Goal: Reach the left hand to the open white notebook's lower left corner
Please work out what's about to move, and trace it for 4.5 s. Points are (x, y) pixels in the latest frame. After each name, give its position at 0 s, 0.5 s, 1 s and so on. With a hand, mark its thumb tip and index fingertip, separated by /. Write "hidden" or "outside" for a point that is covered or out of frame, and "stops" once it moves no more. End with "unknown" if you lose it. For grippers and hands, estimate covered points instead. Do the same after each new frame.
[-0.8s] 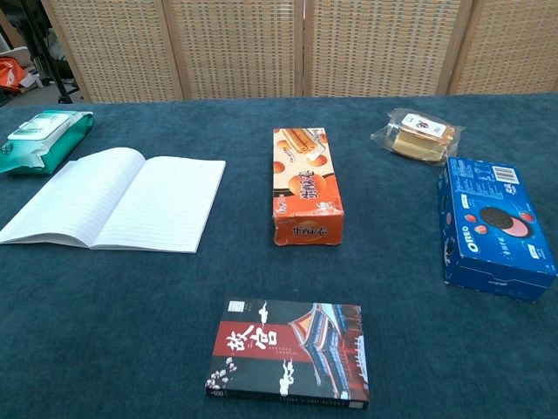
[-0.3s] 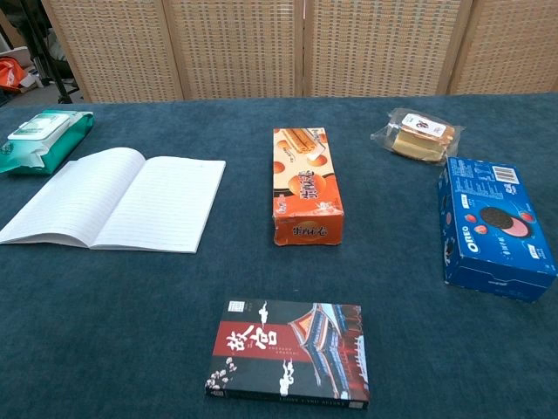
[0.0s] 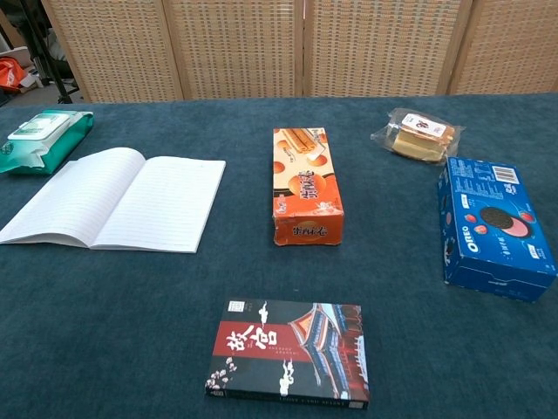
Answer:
white lined notebook with yellow cover: (119, 202) (119, 202) (119, 202) (119, 202) (119, 202) (119, 202) (119, 202) (124, 191) (140, 184) (173, 191)
left five-fingered robot hand: outside outside (0, 230)/(45, 146) (16, 237)/(63, 152) (32, 245)/(79, 157) (34, 247)/(81, 162) (37, 248)/(82, 165) (49, 224)/(91, 149) (66, 195)/(103, 116) (85, 168)/(114, 65)

